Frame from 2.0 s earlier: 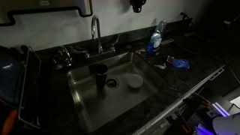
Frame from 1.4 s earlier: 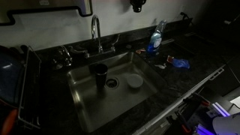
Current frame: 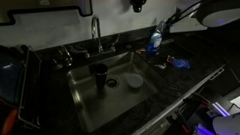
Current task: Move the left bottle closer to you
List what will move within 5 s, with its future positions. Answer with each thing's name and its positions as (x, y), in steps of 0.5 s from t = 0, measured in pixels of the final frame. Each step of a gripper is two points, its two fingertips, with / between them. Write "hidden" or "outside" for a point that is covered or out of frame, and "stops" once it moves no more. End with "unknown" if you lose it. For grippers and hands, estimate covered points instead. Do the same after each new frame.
gripper: (188, 29)/(172, 30) (182, 27)/(166, 27) (181, 27)/(166, 25) (177, 29)/(163, 25) (171, 30)/(158, 26) (167, 31)/(155, 27) (167, 32)/(156, 28) (163, 31)/(153, 27) (160, 30)/(155, 27) (161, 30)/(155, 28) (165, 27)/(159, 24)

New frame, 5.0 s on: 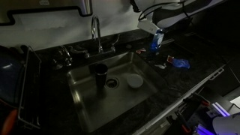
blue dish soap bottle: (158, 38) (166, 39) (165, 46) (164, 49) stops
gripper: (165, 27)/(159, 24) (174, 23)/(167, 20) (187, 25)/(177, 23) (192, 29)/(175, 25) (182, 32)/(166, 27) (174, 38)/(160, 34) (168, 32)/(154, 28) (176, 28)/(162, 26) (169, 38)/(157, 36) (168, 39)/(157, 37) (170, 36)/(160, 33)

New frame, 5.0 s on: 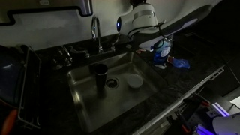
blue dish soap bottle: (164, 50) (164, 50) (164, 50) (165, 50) (166, 51) (168, 53) stops
gripper: (170, 36)/(160, 33) (173, 41)/(163, 39) (178, 51)/(167, 48) (185, 49)/(173, 46) (185, 43)/(174, 40) (183, 42)/(172, 39) (179, 40)/(168, 36) (176, 38)/(164, 34) (177, 36)/(164, 33) (176, 35)/(164, 31) (175, 35)/(162, 31)

